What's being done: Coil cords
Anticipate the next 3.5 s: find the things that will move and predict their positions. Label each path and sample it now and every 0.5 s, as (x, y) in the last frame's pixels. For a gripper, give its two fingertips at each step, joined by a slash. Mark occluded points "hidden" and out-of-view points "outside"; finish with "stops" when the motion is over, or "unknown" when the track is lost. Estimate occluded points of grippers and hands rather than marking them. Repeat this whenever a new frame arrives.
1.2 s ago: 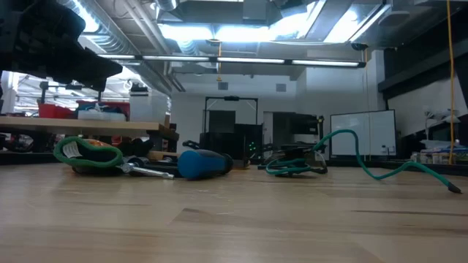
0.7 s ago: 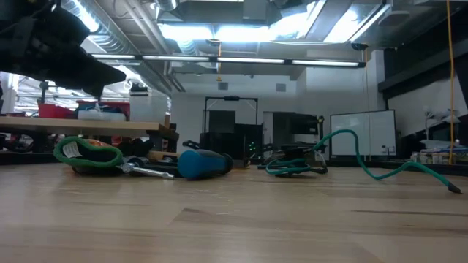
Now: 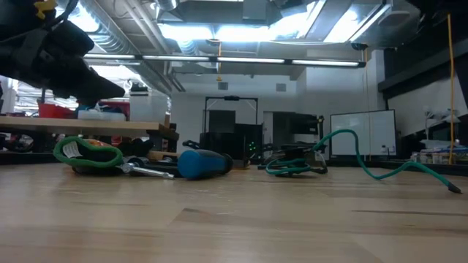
robot's right gripper: outside (376, 39)/(375, 42) (365, 68)/(364, 71) (363, 81)/(362, 83) (372, 71)/(369, 73) (389, 60)/(385, 62) stops

